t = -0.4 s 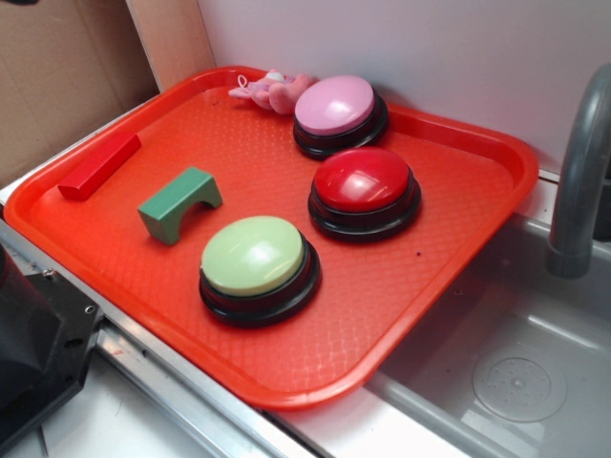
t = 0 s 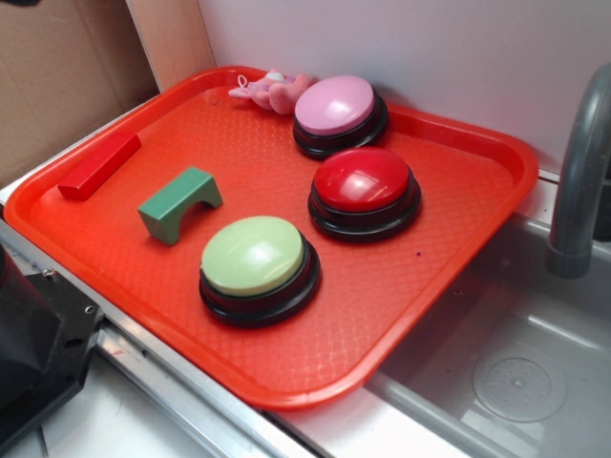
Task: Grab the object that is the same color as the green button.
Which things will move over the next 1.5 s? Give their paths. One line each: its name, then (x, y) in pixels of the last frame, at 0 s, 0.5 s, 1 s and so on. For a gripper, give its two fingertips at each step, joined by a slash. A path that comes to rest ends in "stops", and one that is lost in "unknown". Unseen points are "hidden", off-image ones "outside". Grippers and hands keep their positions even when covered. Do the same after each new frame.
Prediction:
robot's right gripper: outside/(33, 6) (64, 73)/(112, 93) (112, 134)/(162, 155) (153, 181)/(202, 201)

